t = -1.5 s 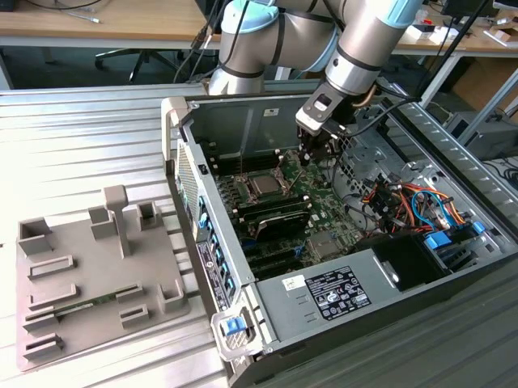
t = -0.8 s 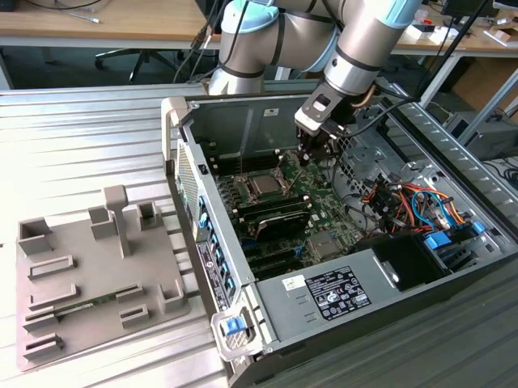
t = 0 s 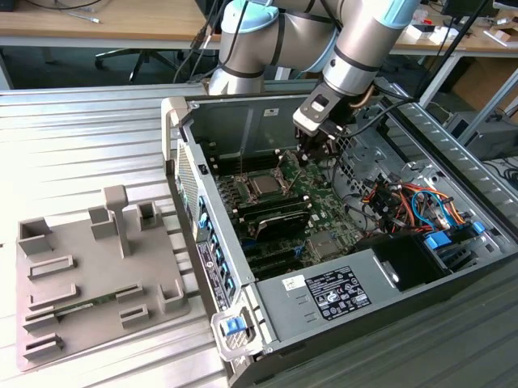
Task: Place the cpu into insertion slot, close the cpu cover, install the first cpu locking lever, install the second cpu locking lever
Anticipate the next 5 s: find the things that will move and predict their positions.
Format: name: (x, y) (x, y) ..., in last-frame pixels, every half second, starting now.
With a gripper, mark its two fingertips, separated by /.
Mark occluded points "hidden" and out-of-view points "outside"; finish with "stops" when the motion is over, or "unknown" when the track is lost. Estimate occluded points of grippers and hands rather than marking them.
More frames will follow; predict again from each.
metal cpu socket cover: (288, 171) (288, 171) (287, 171) (287, 171) (286, 171) (285, 171) (280, 174) (274, 179) (268, 183) stops
gripper: (301, 160)/(301, 160) (301, 160)/(301, 160) (301, 160)/(301, 160) (299, 161)/(299, 160) (298, 161)/(298, 161) (297, 161)/(297, 161) (296, 161)/(296, 161) (295, 162)/(295, 161) (294, 162)/(294, 162) stops

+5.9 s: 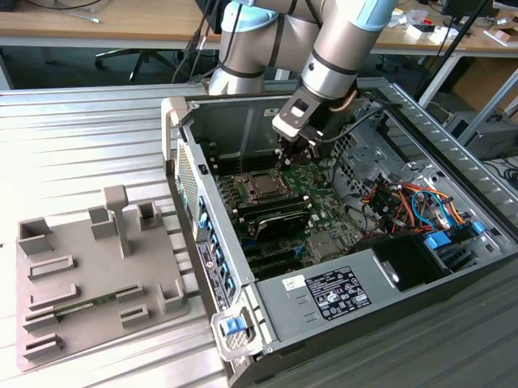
gripper: (285, 165)/(285, 165) (283, 166)/(283, 165) (280, 167)/(280, 167) (277, 169)/(277, 169) (273, 171)/(273, 171) (270, 173)/(270, 173) (267, 175)/(267, 175) (264, 178)/(264, 178) stops

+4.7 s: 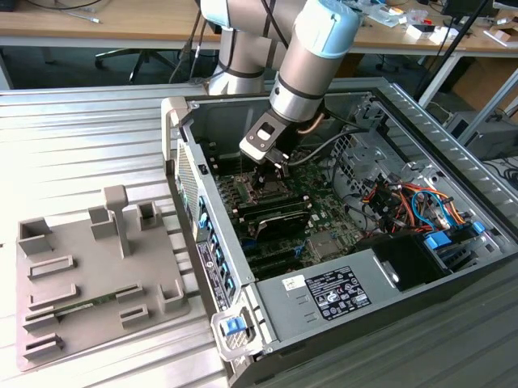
gripper: (261, 182)/(261, 181) (262, 180)/(262, 179) (270, 178)/(269, 177) (274, 176)/(274, 176) (278, 174)/(277, 173) (281, 171)/(281, 171) (284, 169)/(284, 169) (287, 166)/(287, 166) stops

